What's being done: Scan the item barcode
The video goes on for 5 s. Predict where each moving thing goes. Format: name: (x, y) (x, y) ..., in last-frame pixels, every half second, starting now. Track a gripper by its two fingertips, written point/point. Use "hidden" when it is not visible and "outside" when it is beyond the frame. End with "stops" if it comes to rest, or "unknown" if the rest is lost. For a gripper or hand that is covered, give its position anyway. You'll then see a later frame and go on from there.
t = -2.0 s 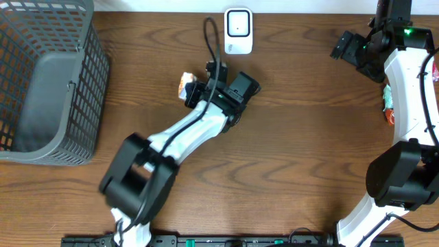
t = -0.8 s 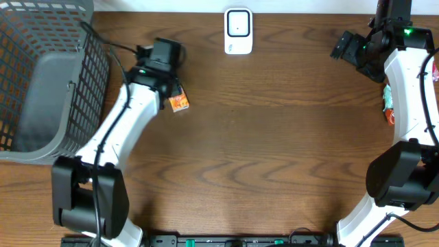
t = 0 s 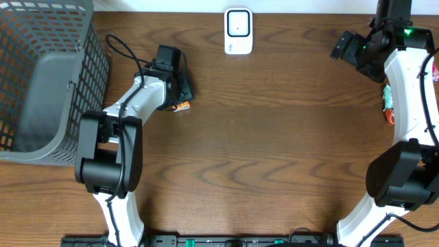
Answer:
small orange tissue pack: (180, 99) hidden (239, 91) (239, 91) (239, 91) (239, 91) (239, 91) (239, 91) (239, 91) (244, 91) (248, 91)
robot's left gripper: (172, 98)/(189, 94) (237, 98)/(252, 97) (204, 92)/(222, 89) (142, 104)/(172, 98) (135, 109)/(166, 103) stops
robot's right gripper: (335, 53)/(365, 70) (335, 53)/(365, 70) (335, 53)/(365, 70) (335, 53)/(365, 70) (333, 44)/(357, 67) (278, 70)/(304, 88) (244, 90)/(260, 113) (235, 91)/(242, 112) (234, 90)/(238, 109) (247, 91)/(250, 97) (255, 87)/(263, 96)

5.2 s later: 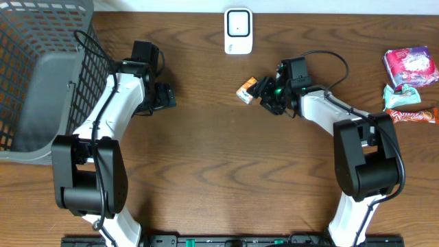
robot's right gripper: (248, 91)/(260, 102) (235, 92)/(256, 106) (245, 96)/(262, 106) (251, 92)/(265, 102) (249, 89)/(261, 98) (253, 91)/(259, 96) (248, 92)/(248, 92) (251, 94)/(251, 94) (247, 97)/(247, 97) (249, 102)/(249, 102) (250, 91)/(250, 91)

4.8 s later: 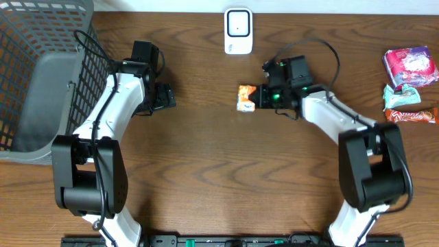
small orange tissue pack: (247, 98) (250, 77) hidden hidden hidden hidden hidden hidden (429, 102) stops
robot's right gripper: (251, 96)/(251, 96) (256, 79)/(256, 79) (264, 19)/(264, 19) (257, 15)/(257, 15) (252, 18)/(252, 18) (298, 28)/(298, 28) (410, 76)/(410, 76) (430, 93)/(430, 93) (424, 80)/outside outside (372, 63)/(418, 84)

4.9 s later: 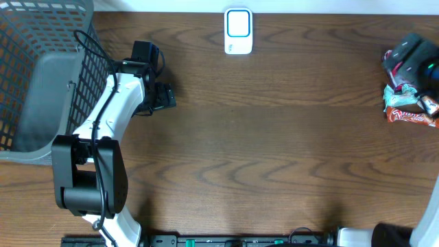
robot's right gripper: (389, 56)/(432, 82) (323, 107)/(369, 114) (323, 160)/(368, 164) (323, 161)/(368, 166) (323, 161)/(368, 166) (333, 161)/(378, 169) (317, 155)/(357, 154) (307, 147)/(344, 140) (298, 145)/(333, 136) (302, 144)/(337, 138) (309, 142)/(344, 138)

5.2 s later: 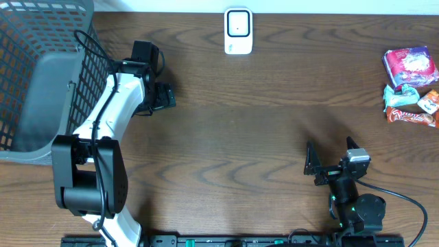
robot's left gripper: (134, 109)/(165, 103) (134, 109)/(165, 103) (134, 109)/(165, 103) (134, 109)/(165, 103) (134, 109)/(165, 103) (110, 99)/(147, 89) (116, 152)/(149, 143) (112, 142)/(148, 137) (122, 136)/(159, 139) (125, 135)/(162, 140) (121, 138)/(157, 141)

